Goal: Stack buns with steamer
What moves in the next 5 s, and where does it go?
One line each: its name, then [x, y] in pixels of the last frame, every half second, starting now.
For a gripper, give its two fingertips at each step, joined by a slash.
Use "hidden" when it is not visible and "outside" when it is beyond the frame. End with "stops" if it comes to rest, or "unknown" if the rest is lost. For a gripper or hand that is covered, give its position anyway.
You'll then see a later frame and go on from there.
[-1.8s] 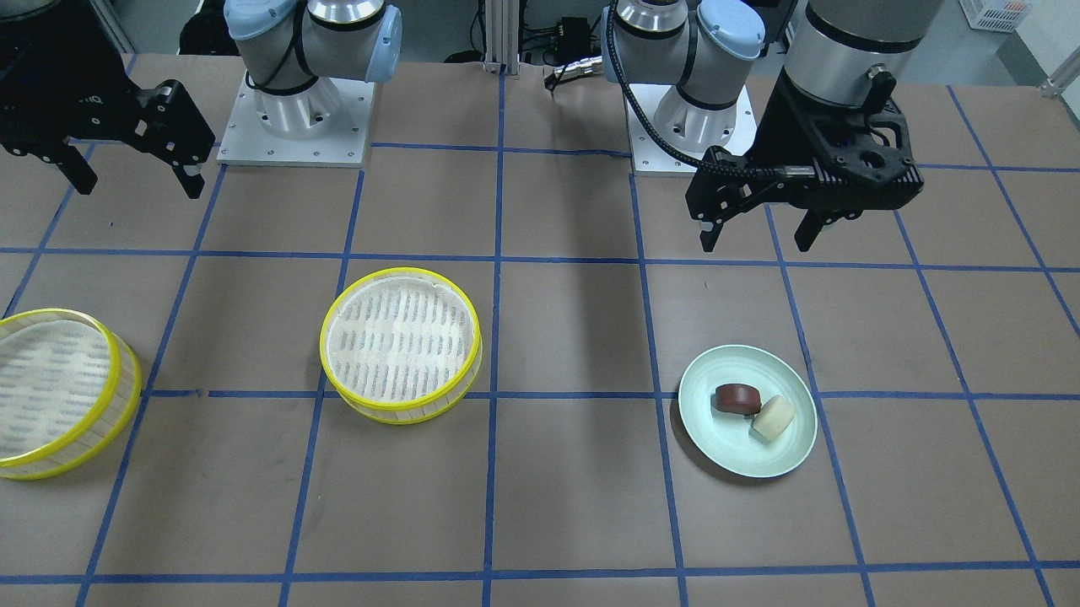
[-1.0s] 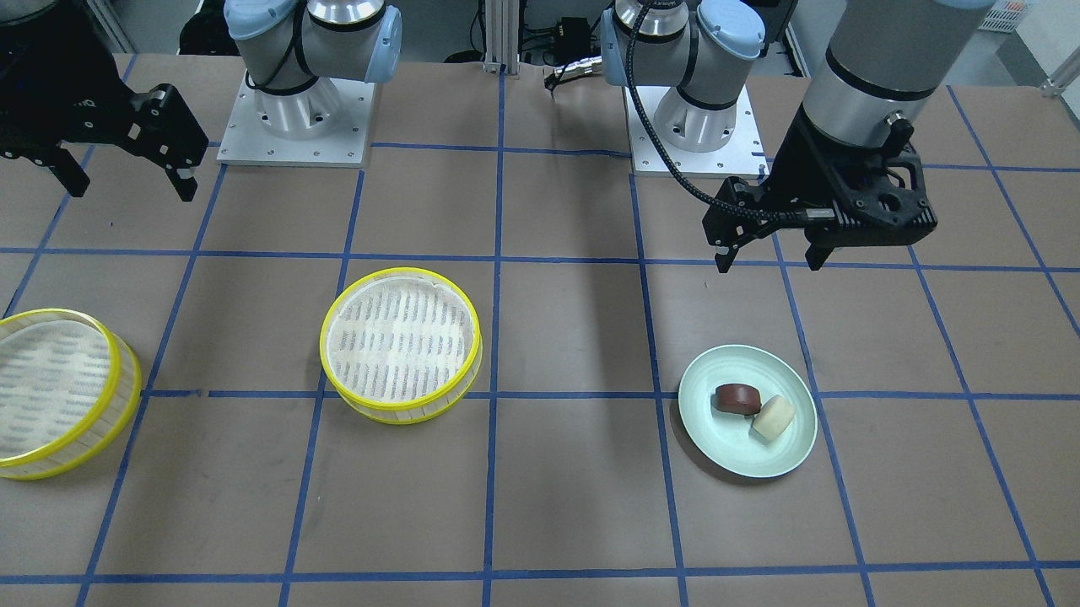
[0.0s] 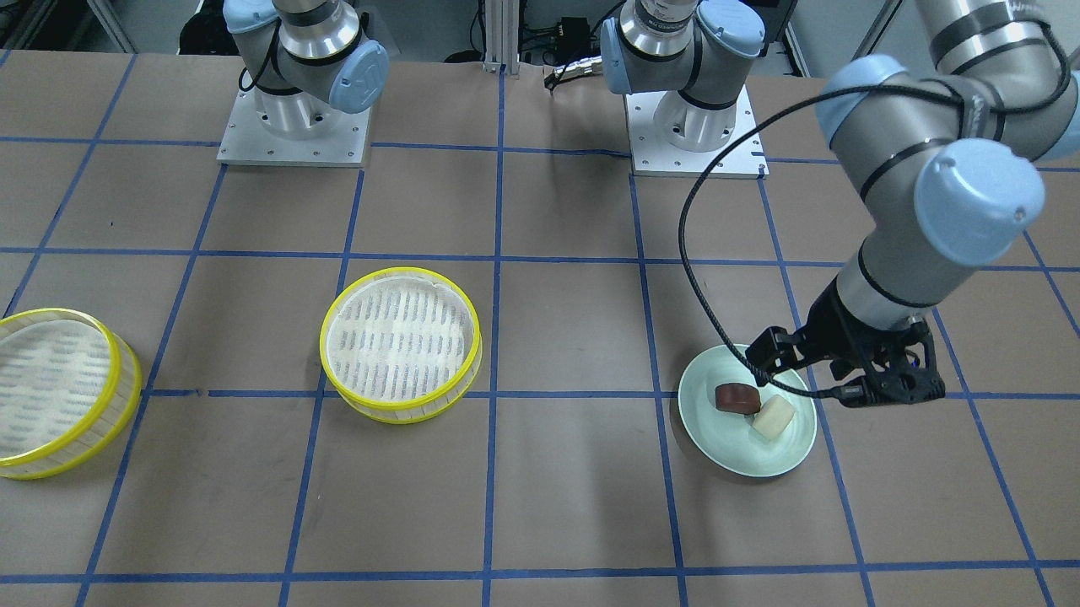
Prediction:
yellow-rimmed steamer tray: [52, 393] [51, 390] [50, 387] [49, 385] [50, 365] [51, 345] [56, 319] [72, 289] [86, 274] [100, 260] [113, 246]
cream-white bun: [773, 418] [773, 418] [773, 418] [773, 418] [774, 416] [775, 415] [780, 412] hidden hidden hidden [448, 334]
robot's left gripper: [827, 390]/[759, 398] [806, 421]/[748, 436] [796, 424]/[742, 442] [794, 429]/[747, 444] [782, 432]/[761, 438] [775, 433]/[772, 434] [782, 434]/[780, 435] [780, 426]/[778, 426] [677, 386]/[674, 386] [546, 346]/[544, 346] [455, 339]/[452, 340]
robot's right gripper: outside outside outside outside outside outside outside outside [0, 255]/outside [8, 248]/outside [9, 248]/[1, 249]

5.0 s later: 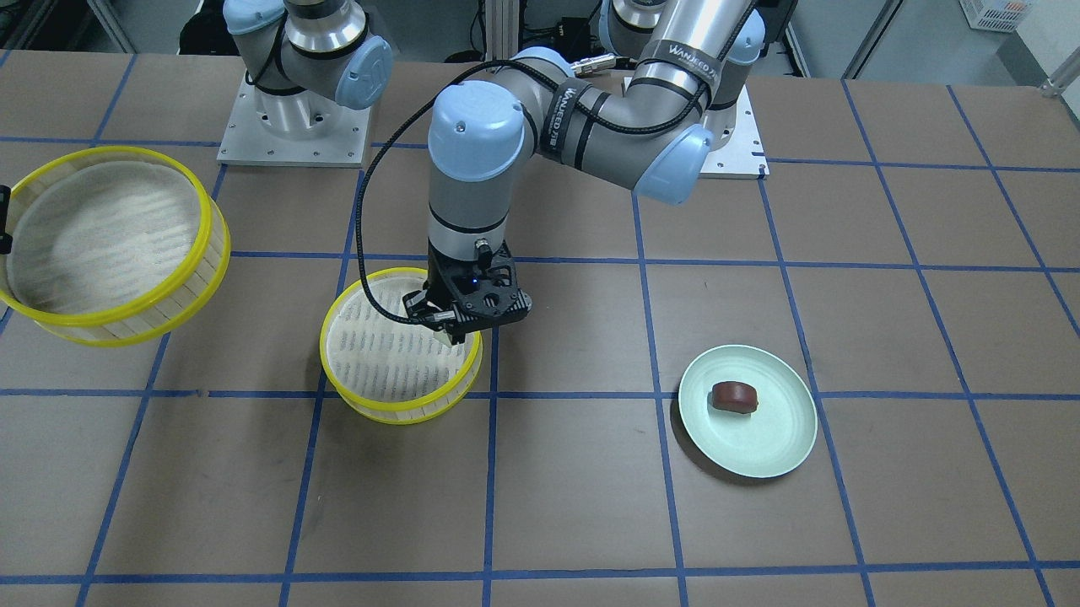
yellow-rimmed steamer tray: [113, 246] [113, 246] [113, 246] [135, 253] [230, 283] [325, 313] [365, 319] [385, 316] [395, 317] stops
cream-white bun: [449, 334] [431, 339] [413, 344] [400, 347] hidden hidden hidden hidden hidden hidden hidden
robot's left gripper: [458, 339]/[456, 339] [410, 342]/[408, 343] [421, 337]/[393, 344] [452, 327]/[385, 340] [567, 336]/[498, 347] [739, 363]/[670, 370] [790, 390]/[726, 394] [773, 404]/[713, 407] [754, 395]/[701, 397] [743, 397]/[706, 398] [741, 411]/[730, 411]
robot's right gripper: [9, 248]/[1, 249] [9, 248]/[1, 249] [10, 248]/[1, 249] [10, 249]/[2, 249] [73, 273]/[65, 273] [228, 309]/[220, 309] [305, 314]/[299, 314] [316, 307]/[309, 307] [317, 311]/[310, 311] stops

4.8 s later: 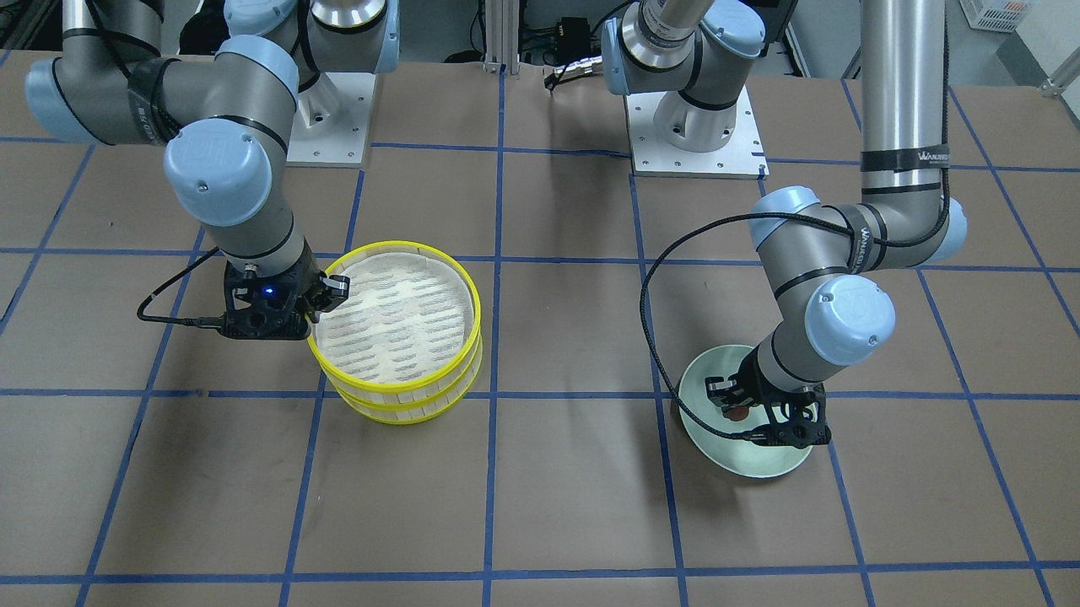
dark brown bun: [736, 405] [717, 394] [698, 384] [679, 373] [530, 330] [467, 319] [428, 316] stops
robot's left gripper: [737, 406]/[723, 407] [748, 413]/[738, 413] [722, 391]/[712, 392] [629, 355]/[619, 356] [516, 329]/[506, 331] [449, 315]/[439, 317] [441, 314]/[413, 322] [458, 304]/[393, 322] [495, 315]/[426, 328] [638, 325]/[562, 331] [763, 273]/[679, 276]
robot's right gripper: [318, 315]/[312, 315] [320, 314]/[314, 314] [319, 312]/[281, 311] [278, 236]/[191, 231] [249, 182]/[150, 180] [236, 187]/[135, 188] stops

